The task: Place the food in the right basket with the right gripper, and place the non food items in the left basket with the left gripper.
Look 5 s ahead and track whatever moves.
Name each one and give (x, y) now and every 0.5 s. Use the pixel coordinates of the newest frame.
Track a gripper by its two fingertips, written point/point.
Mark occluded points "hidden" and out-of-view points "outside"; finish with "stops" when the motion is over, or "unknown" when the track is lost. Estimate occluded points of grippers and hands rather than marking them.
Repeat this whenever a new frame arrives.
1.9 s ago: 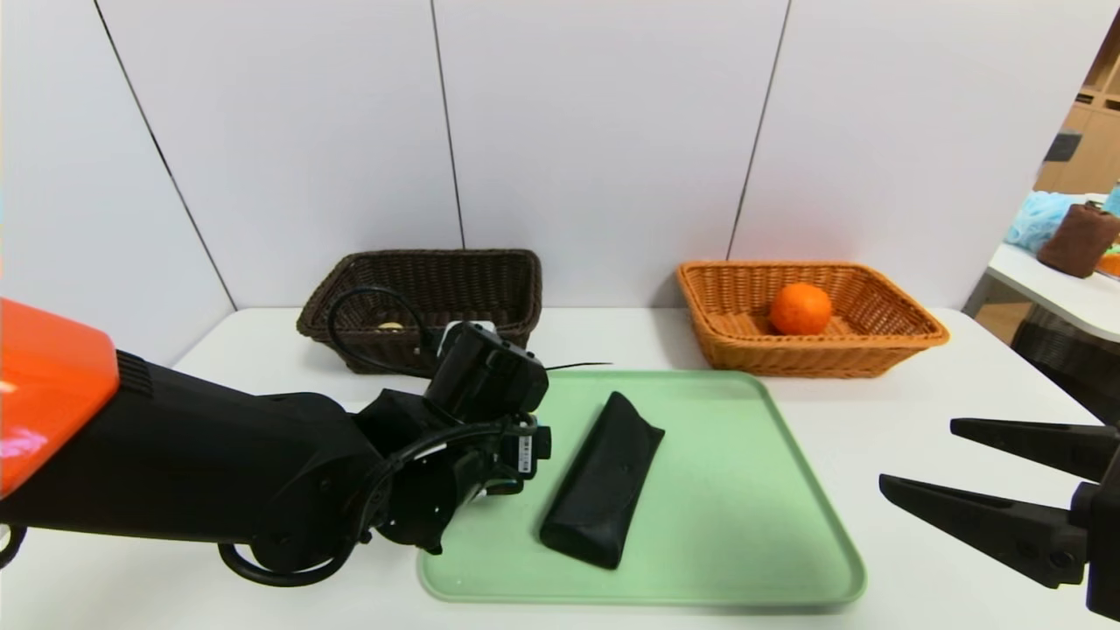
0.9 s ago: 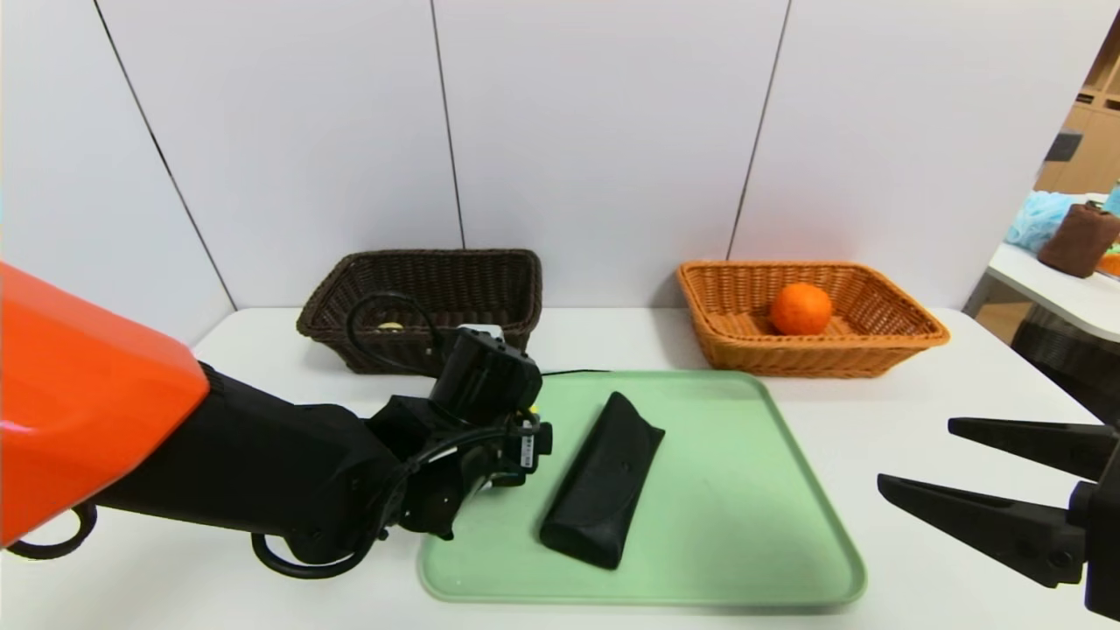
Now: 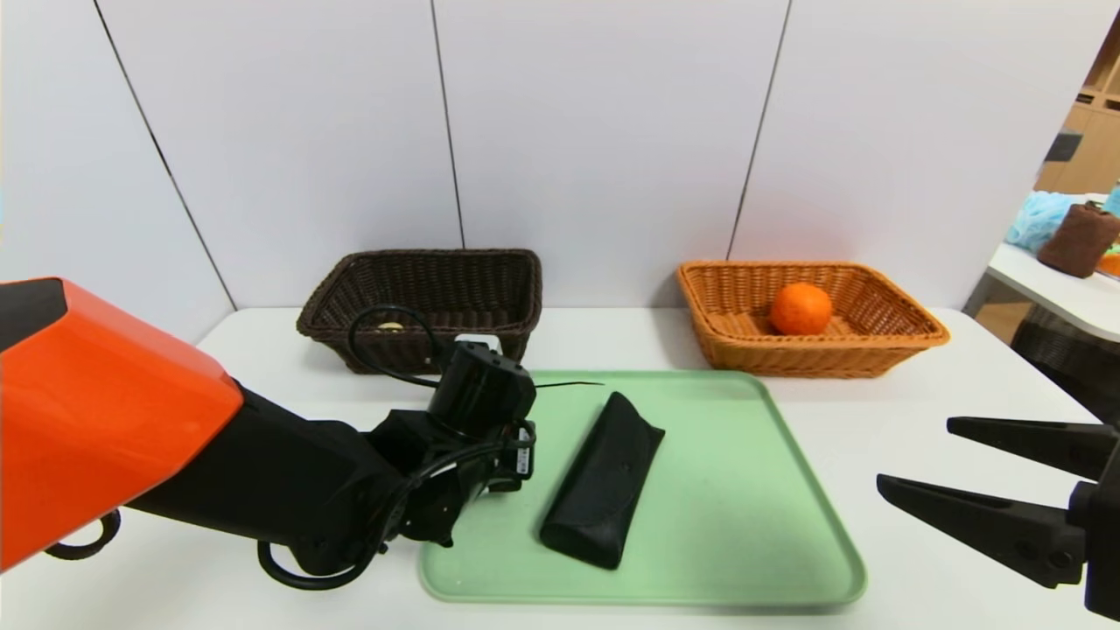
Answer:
yellow duck toy: hidden hidden (493, 382) (461, 328) (394, 232) (373, 204) (388, 223) (403, 242) (408, 259) (409, 278) (397, 294)
robot's left gripper: (480, 427)/(519, 430) (480, 420)/(515, 423) (485, 398)/(522, 403) (460, 341)/(500, 352) (377, 224)/(420, 233) (365, 211)/(405, 219) (387, 228)/(422, 235) (397, 260)/(428, 266) (403, 277)/(433, 283) (396, 290)/(424, 295) (385, 290)/(434, 299)
robot's right gripper: (888, 488)/(953, 429) (887, 488)/(952, 429) (887, 485)/(953, 427) (888, 491)/(952, 430) (890, 493)/(954, 430) (900, 492)/(962, 429) (902, 498)/(963, 433) (898, 510)/(959, 443) (897, 514)/(958, 446) (894, 522)/(955, 454) (893, 522)/(954, 454)

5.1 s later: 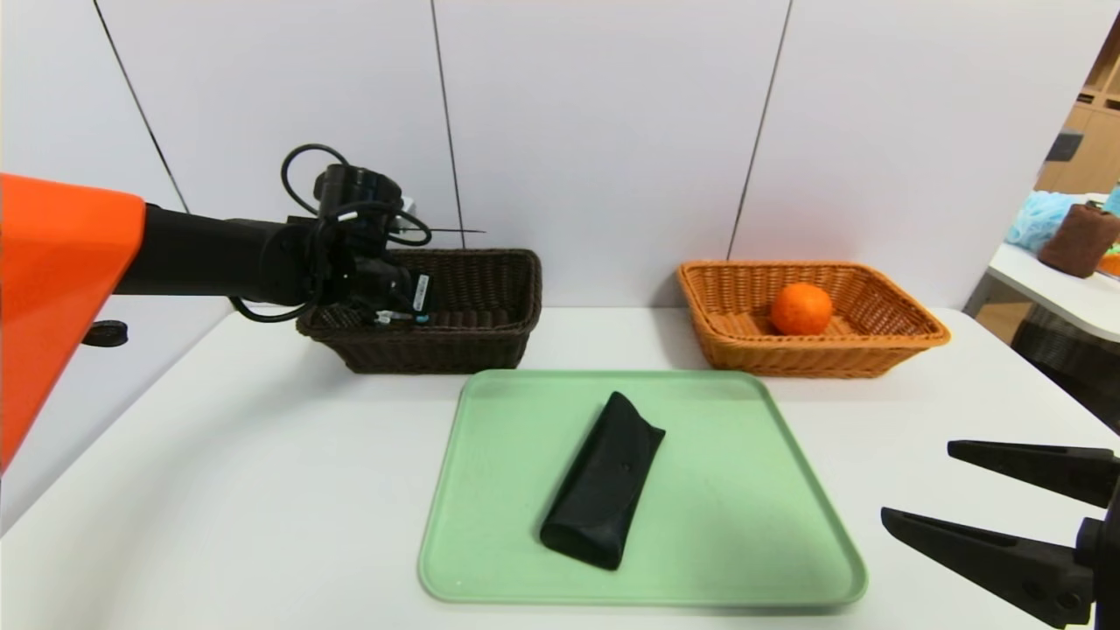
robot's left gripper: (383, 288)/(436, 298) (373, 269)/(438, 280) (400, 257)/(481, 275) (479, 337)/(581, 375) (545, 443)/(651, 499) (576, 461)/(672, 513) (581, 456)/(671, 503) (573, 429)/(658, 469) (577, 435)/(659, 474) (575, 444)/(656, 483) (586, 455)/(635, 479)
robot's right gripper: (892, 522)/(954, 453) (889, 516)/(951, 449) (889, 516)/(951, 449) (892, 506)/(955, 440) (895, 499)/(957, 434) (904, 502)/(965, 435) (912, 508)/(972, 439) (915, 511)/(974, 441) (925, 518)/(982, 446) (929, 520)/(986, 447) (934, 514)/(990, 442)

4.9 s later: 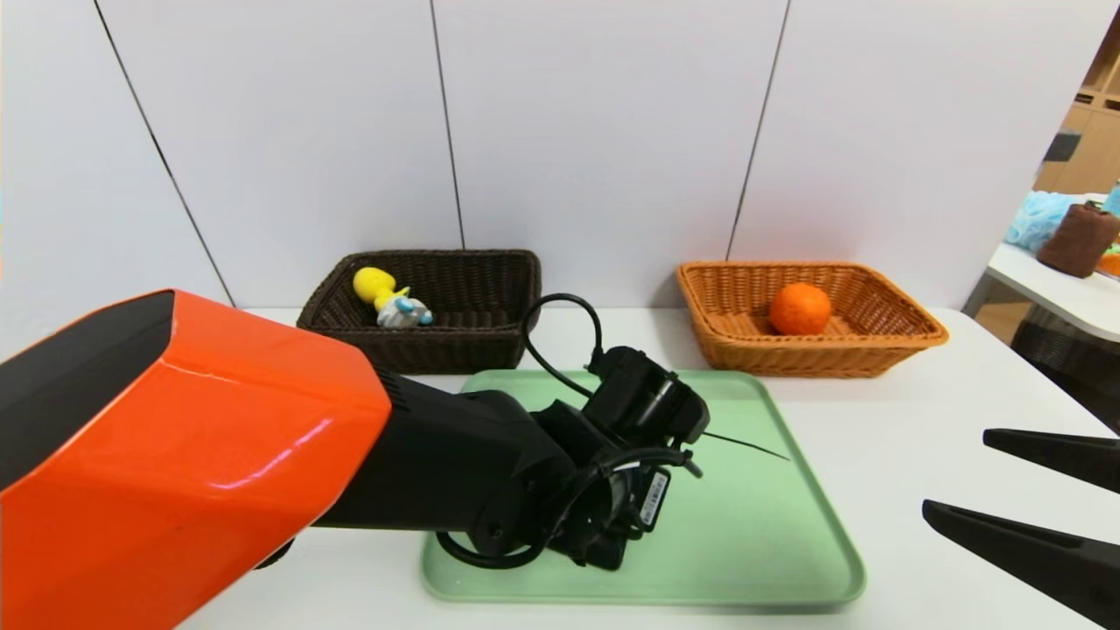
black glasses case: (604, 481) (600, 478) (609, 479) (601, 448) (560, 365) (479, 305) (399, 244) (378, 233) (398, 241) (422, 246) (439, 271)
robot's left gripper: (582, 452)/(642, 481) (597, 453)/(630, 469) (618, 456)/(645, 470) (618, 419)/(646, 436) (549, 337)/(573, 361) (426, 287)/(441, 314) (382, 241)/(391, 270) (371, 235)/(372, 261) (398, 244)/(399, 266) (425, 250)/(426, 270) (442, 274)/(443, 292)

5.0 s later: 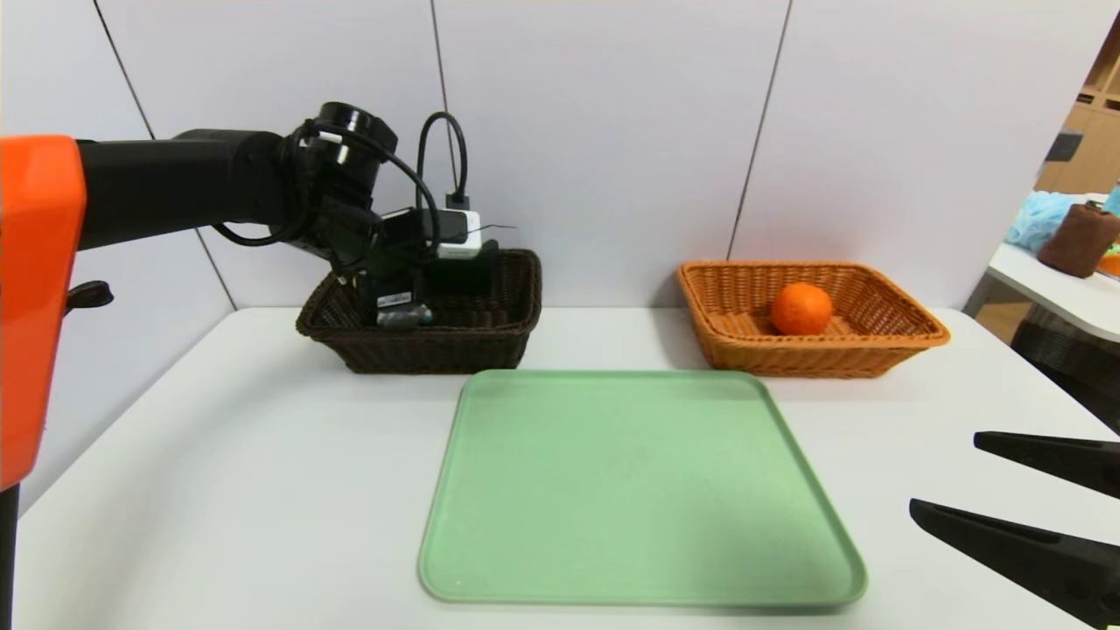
black glasses case: (439, 271) (433, 292) (432, 308) stops
robot's left gripper: (442, 274)/(443, 292) (438, 276)/(439, 301) (438, 258)/(442, 310) (435, 241)/(440, 304) (419, 203)/(431, 274) (422, 169)/(471, 231) (355, 223)/(421, 282) (206, 329)/(288, 389) (90, 460)/(186, 521) (1, 553)/(111, 618) outside
robot's right gripper: (919, 513)/(979, 444) (911, 512)/(972, 444) (916, 509)/(977, 442) (919, 509)/(980, 442) (920, 506)/(981, 439) (925, 496)/(986, 427) (928, 469)/(1001, 411) (942, 449)/(1033, 406) (998, 433)/(1105, 409) (1086, 457)/outside outside

